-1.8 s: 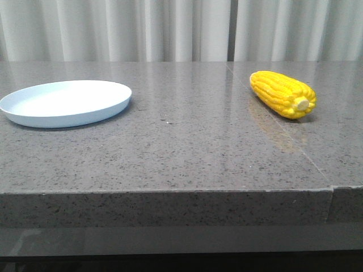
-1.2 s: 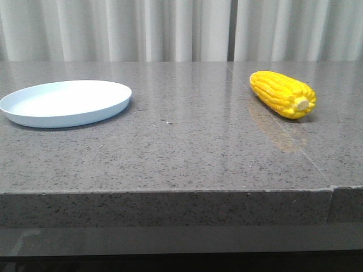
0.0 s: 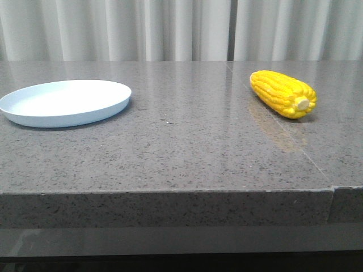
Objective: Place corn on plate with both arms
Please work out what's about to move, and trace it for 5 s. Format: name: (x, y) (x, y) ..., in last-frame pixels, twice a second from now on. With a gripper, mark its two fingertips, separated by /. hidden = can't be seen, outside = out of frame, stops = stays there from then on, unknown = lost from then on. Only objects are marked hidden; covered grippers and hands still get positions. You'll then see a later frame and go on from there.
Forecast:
light blue plate: (66, 104) (66, 104) (66, 104) (66, 104) (66, 104) (66, 104) (68, 103) (96, 81) (148, 67) (153, 81) (157, 96)
robot's left gripper: outside outside outside outside outside outside/(24, 84) (5, 98)/(12, 97) (36, 54)/(37, 54) (101, 60)/(102, 60) (99, 81)/(115, 76) (24, 19)/(39, 20)

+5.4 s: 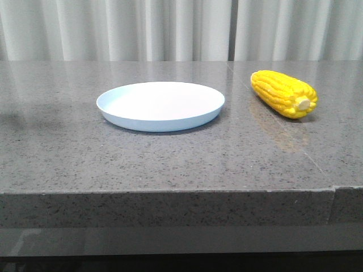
yellow corn cob: (283, 95) (283, 95) (283, 95) (283, 95) (283, 95) (283, 95) (283, 95) (279, 83) (239, 63) (172, 87) (170, 95)
robot's right gripper: outside outside outside outside outside (353, 3)/outside (263, 74)/(302, 78) (267, 79)/(292, 81) (208, 45)/(235, 52) (156, 83)/(184, 92) (148, 84)/(187, 97)

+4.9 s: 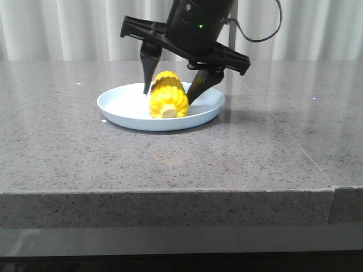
robot's right gripper: (151, 86)/(185, 96) (159, 29)/(198, 46) (252, 4)/(252, 4) outside outside outside outside stops

